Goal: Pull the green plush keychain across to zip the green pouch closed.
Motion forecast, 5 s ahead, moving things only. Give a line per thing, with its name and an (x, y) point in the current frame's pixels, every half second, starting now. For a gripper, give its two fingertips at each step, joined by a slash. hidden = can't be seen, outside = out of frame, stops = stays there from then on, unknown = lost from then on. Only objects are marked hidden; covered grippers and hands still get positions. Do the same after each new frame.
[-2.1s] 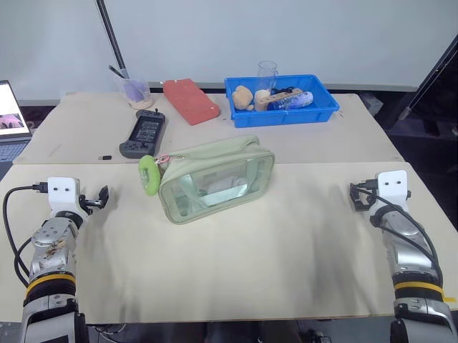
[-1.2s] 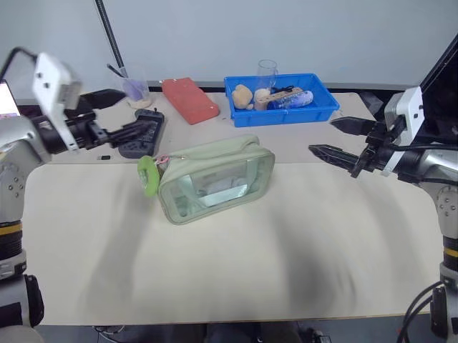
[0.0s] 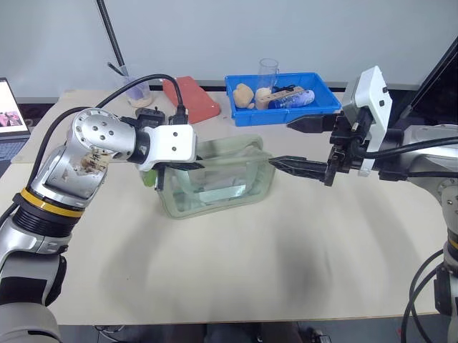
green pouch with clear window: (215, 177) (215, 177) (214, 176) (213, 175) (212, 175) (209, 175) stops
green plush ring keychain: (149, 167) (149, 160) (148, 157) (148, 155) (148, 155) (146, 154) (145, 154) (145, 152) (148, 139) (142, 127) (157, 118)
left gripper: (203, 158)/(205, 166) (203, 154)/(203, 173) (203, 147)/(199, 179) (200, 131)/(197, 174) (180, 120)/(186, 165) (169, 118)/(180, 160) (135, 113)/(153, 137) (124, 150)/(133, 152) (144, 144)/(149, 148) (137, 132)/(141, 134) (136, 119)/(142, 128)
right gripper: (286, 124)/(268, 160) (286, 128)/(269, 163) (288, 130)/(270, 164) (285, 139)/(271, 172) (271, 156)/(262, 180) (267, 167)/(265, 170) stops

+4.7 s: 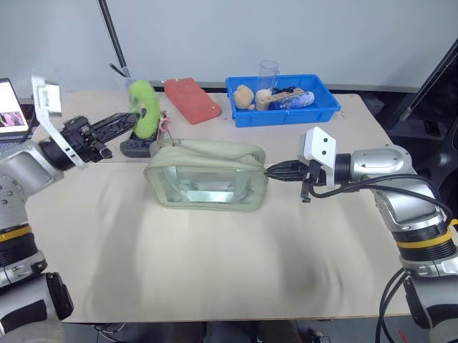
green plush ring keychain: (145, 109) (165, 124) (185, 138) (190, 144) (191, 141) (194, 141) (195, 142) (203, 137) (232, 117) (276, 133) (284, 172)
left gripper: (137, 114)/(140, 116) (135, 123)/(144, 136) (133, 132)/(147, 156) (142, 156)/(153, 176) (147, 169)/(152, 175) (150, 171)/(154, 175) (151, 172)/(155, 175) (152, 172)/(156, 176) (153, 173)/(157, 176) (156, 172)/(160, 176) (158, 171)/(163, 175)
right gripper: (266, 169)/(264, 174) (266, 168)/(263, 172) (265, 168)/(263, 171) (263, 168)/(260, 171) (262, 169)/(259, 177) (246, 114)/(236, 144) (222, 114)/(209, 140) (212, 125)/(202, 137) (239, 109)/(233, 116) (293, 120)/(277, 132) (301, 158)/(285, 171)

